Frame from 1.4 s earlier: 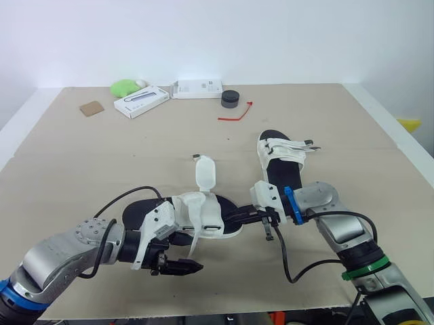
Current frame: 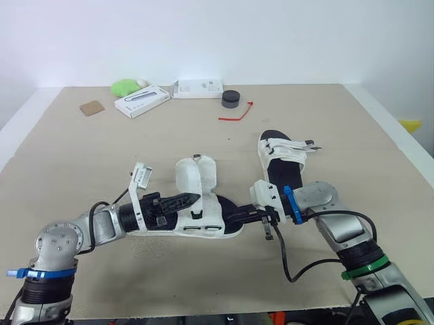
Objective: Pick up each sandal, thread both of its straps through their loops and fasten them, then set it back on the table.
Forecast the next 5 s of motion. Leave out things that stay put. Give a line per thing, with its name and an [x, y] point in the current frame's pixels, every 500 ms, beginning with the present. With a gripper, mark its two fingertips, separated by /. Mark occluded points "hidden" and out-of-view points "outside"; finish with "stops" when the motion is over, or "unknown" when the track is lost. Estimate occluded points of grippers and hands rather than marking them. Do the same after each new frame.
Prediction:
left gripper: [201, 196]/[197, 199] [199, 201]/[196, 203] [198, 205]/[195, 207] [197, 212]/[194, 214] [197, 221]/[195, 223] [201, 203]/[198, 204] [204, 194]/[201, 196] [204, 202]/[200, 204] [203, 219]/[198, 217] [195, 233]/[187, 214] [163, 270]/[162, 239]

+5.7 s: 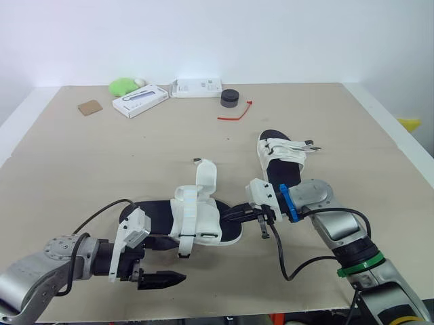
white and black sandal: [182, 217] [182, 217] [177, 225] [175, 224] [183, 213] [193, 201] [192, 203] [189, 207] [188, 206] [186, 205] [182, 213]
left gripper: [186, 277]/[180, 244] [195, 263]/[188, 247] [193, 272]/[189, 271] [191, 259]/[188, 260] [197, 243]/[194, 244] [204, 228]/[201, 229] [204, 233]/[201, 234] [203, 240]/[200, 242] [203, 237]/[200, 239] [202, 230]/[200, 232] [197, 244]/[194, 245]
right gripper: [220, 216]/[222, 220] [220, 216]/[222, 220] [220, 217]/[222, 221] [219, 217]/[221, 221] [221, 215]/[223, 219] [224, 211]/[226, 215] [223, 207]/[225, 211] [222, 204]/[224, 208] [222, 204]/[224, 208] [221, 204]/[223, 208] [218, 205]/[220, 209]

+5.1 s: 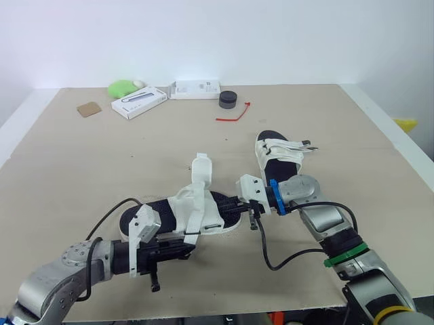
white and black sandal: [181, 215] [183, 207] [199, 188] [191, 200] [193, 196] [194, 195] [195, 194] [195, 194] [193, 195] [192, 196] [190, 199]
left gripper: [196, 246]/[193, 248] [193, 228]/[191, 230] [205, 203]/[202, 204] [200, 222]/[197, 223] [196, 217]/[194, 214] [191, 228]/[188, 216] [189, 229]/[184, 215] [189, 224]/[183, 211] [194, 230]/[191, 231] [193, 240]/[190, 241] [191, 266]/[188, 267]
right gripper: [217, 205]/[219, 209] [219, 204]/[221, 209] [226, 200]/[228, 204] stops

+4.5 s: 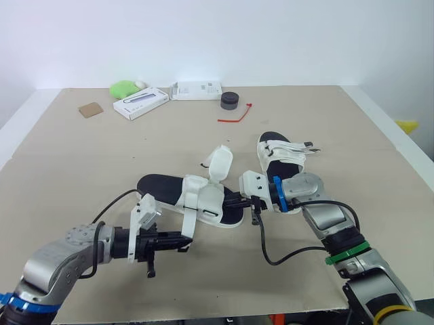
left gripper: [193, 240]/[190, 241] [191, 266]/[188, 267] [190, 277]/[187, 278] [187, 264]/[181, 275] [183, 240]/[173, 265] [205, 248]/[195, 267] [205, 232]/[203, 236] [207, 192]/[203, 191] [197, 173]/[194, 175] [192, 175]/[190, 177] [191, 179]/[188, 181]

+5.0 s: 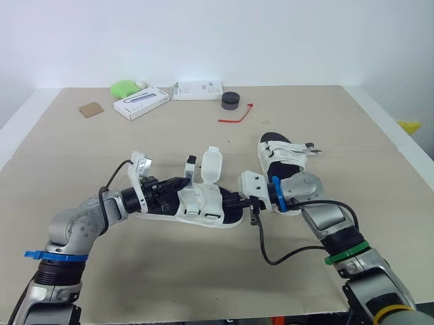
left gripper: [191, 179]/[188, 181] [192, 173]/[188, 169] [194, 167]/[188, 156] [198, 180]/[194, 172] [192, 176]/[190, 175] [197, 163]/[194, 167] [207, 142]/[201, 160] [212, 140]/[204, 162] [215, 142]/[207, 167] [217, 142]/[210, 168] [221, 140]/[213, 166]

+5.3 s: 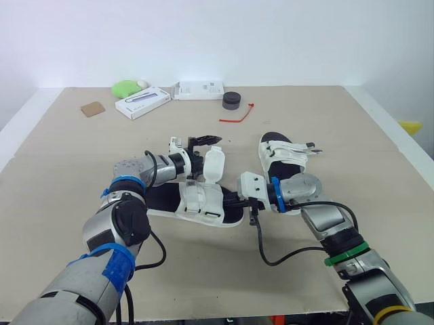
left gripper: [222, 139]/[215, 165] [221, 148]/[217, 157] [222, 159]/[219, 160] [223, 172]/[220, 171] [223, 190]/[221, 187] [216, 236]/[216, 210] [201, 268]/[203, 230] [200, 268]/[200, 240] [209, 258]/[208, 242] [219, 248]/[215, 243] [219, 214]/[215, 215]

